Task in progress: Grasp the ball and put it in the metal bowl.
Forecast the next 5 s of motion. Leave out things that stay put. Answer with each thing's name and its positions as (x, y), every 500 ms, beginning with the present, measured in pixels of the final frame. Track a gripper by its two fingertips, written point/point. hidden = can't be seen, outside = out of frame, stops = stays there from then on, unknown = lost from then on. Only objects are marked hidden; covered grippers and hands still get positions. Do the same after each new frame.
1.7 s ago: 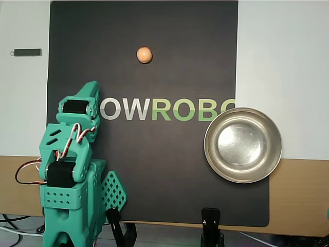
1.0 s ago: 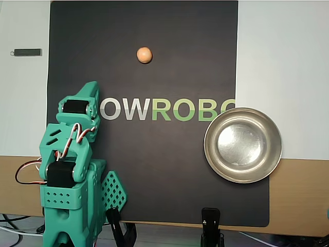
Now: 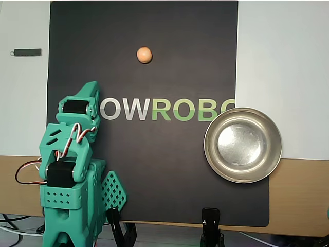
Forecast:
teal gripper: (93, 82)/(94, 86) (93, 82)/(94, 86) (93, 82)/(94, 86) (93, 82)/(94, 86) (93, 82)/(94, 86) (93, 84)/(94, 89) (91, 81)/(92, 85) (88, 72)/(89, 77) (90, 57)/(90, 62) (95, 48)/(95, 52) (104, 46)/(104, 51)

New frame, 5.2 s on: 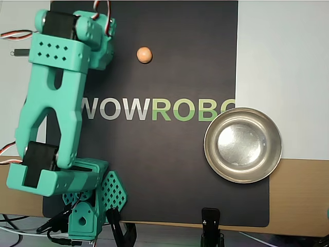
teal gripper: (108, 47)/(107, 51) (124, 52)/(123, 57) (138, 58)/(137, 62) (145, 53)/(143, 57) (149, 50)/(147, 55) (149, 50)/(147, 54) (147, 50)/(146, 54) (148, 50)/(146, 54) (149, 50)/(147, 55) (149, 51)/(147, 55) (149, 48)/(147, 52)

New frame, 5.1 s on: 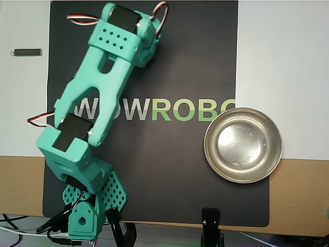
teal gripper: (149, 47)/(147, 51) (144, 45)/(143, 49) (143, 44)/(142, 48) (143, 44)/(142, 48) (143, 44)/(142, 48) (146, 40)/(142, 49) (153, 30)/(143, 54) (153, 30)/(143, 54) (153, 30)/(143, 54) (152, 33)/(142, 58) (150, 35)/(140, 59)

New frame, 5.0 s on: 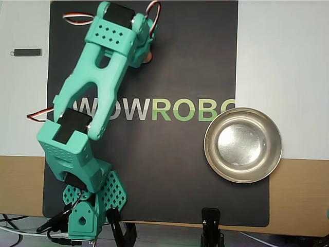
orange ball: (144, 55) (144, 55) (144, 55) (144, 56) (144, 56) (144, 57) (144, 57) (144, 56) (143, 53) (140, 49) (135, 48)
teal gripper: (150, 35)/(140, 59) (149, 36)/(140, 60) (148, 36)/(140, 61) (149, 38)/(140, 62) (150, 39)/(141, 63) (150, 42)/(141, 63) (147, 48)/(141, 63) (147, 49)/(141, 62) (146, 46)/(140, 60) (142, 42)/(137, 56) (137, 41)/(132, 54)

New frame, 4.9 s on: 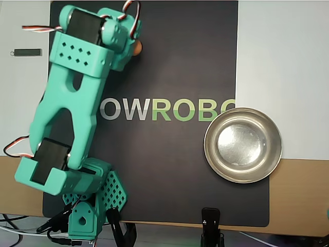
teal gripper: (136, 41)/(131, 54) (139, 42)/(134, 55) (162, 58)/(155, 70) (190, 77)/(180, 88) (216, 100)/(204, 108) (235, 122)/(221, 128) (242, 141)/(228, 145) (242, 141)/(228, 145) (242, 141)/(228, 145) (242, 140)/(228, 145) (246, 139)/(228, 145)

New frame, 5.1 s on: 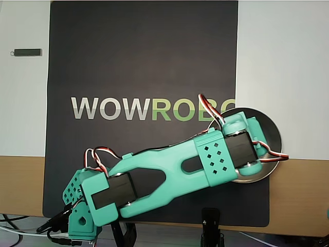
teal gripper: (247, 139)/(228, 145) (248, 139)/(228, 145) (248, 139)/(228, 145) (249, 138)/(228, 145) (249, 138)/(228, 145) (249, 138)/(228, 145) (247, 134)/(226, 141) (245, 129)/(224, 137) (233, 116)/(214, 125) (176, 75)/(162, 92) (139, 60)/(129, 80)

